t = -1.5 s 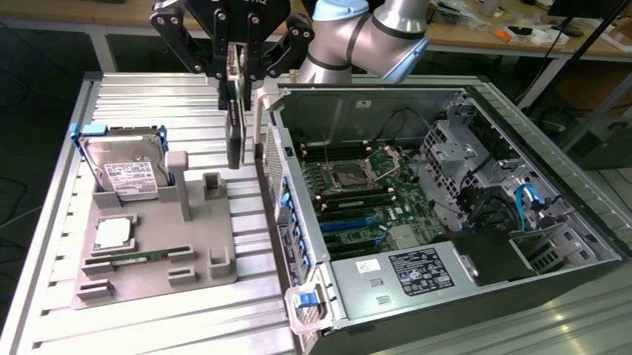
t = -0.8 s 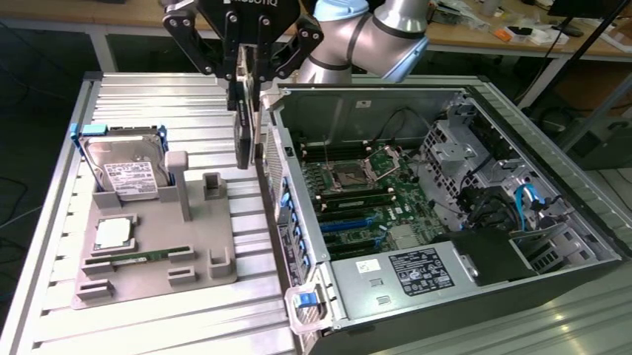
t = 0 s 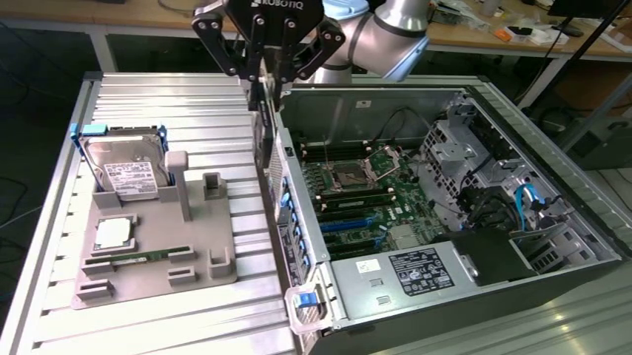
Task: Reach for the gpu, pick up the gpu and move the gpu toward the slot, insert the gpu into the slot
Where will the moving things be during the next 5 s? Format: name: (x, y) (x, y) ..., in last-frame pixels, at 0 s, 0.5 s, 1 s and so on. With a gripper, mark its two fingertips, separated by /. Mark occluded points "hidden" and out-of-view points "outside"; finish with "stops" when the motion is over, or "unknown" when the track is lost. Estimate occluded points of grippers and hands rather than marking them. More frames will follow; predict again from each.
graphics card: (265, 117) (275, 117) (285, 117) (301, 117) (309, 117) (320, 117) (330, 117) (339, 117) (349, 117) (358, 117) (368, 117)
gripper: (273, 106)/(257, 106) (285, 106)/(269, 106) (296, 106)/(281, 106) (307, 106)/(292, 106) (317, 107)/(302, 106) (327, 107)/(312, 107) (336, 107)/(322, 107) (345, 107)/(331, 107) (355, 107)/(341, 107) (365, 108)/(351, 107) (374, 108)/(361, 108)

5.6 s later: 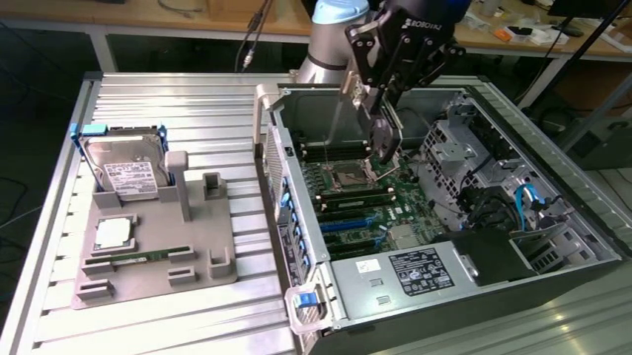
graphics card: (380, 117) (394, 117) (404, 117) (415, 117) stops
gripper: (388, 109)/(375, 109) (401, 109)/(388, 109) (414, 110)/(402, 110) (428, 112)/(416, 112) stops

